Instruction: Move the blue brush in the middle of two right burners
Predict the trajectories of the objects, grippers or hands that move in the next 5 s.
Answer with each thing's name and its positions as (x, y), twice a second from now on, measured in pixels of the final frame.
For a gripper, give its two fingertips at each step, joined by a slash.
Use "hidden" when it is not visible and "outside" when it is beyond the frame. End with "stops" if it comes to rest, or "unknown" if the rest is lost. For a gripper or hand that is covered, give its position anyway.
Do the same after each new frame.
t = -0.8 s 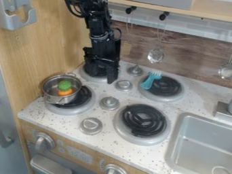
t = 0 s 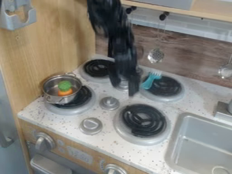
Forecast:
blue brush with white bristles: (151, 80) (151, 80) (154, 80) (155, 80) (155, 81) (155, 84) (155, 89) (156, 93) stops
black robot gripper: (115, 86)/(132, 96) (128, 86)/(147, 96) (140, 87)/(158, 95) (144, 87)/(162, 94) (145, 87)/(160, 93) (144, 92)/(156, 97) (141, 101)/(150, 105) (138, 110)/(143, 112) (138, 101)/(149, 107) (139, 90)/(157, 100) (140, 94)/(156, 103)

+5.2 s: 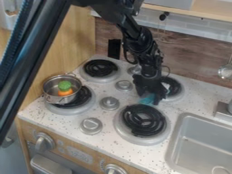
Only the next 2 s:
blue brush with white bristles: (156, 94) (155, 97) (153, 102) stops
black robot gripper: (140, 96)/(156, 105) (144, 99)/(153, 105) (144, 101)/(149, 104) (138, 106)/(146, 110) (129, 100)/(148, 110)

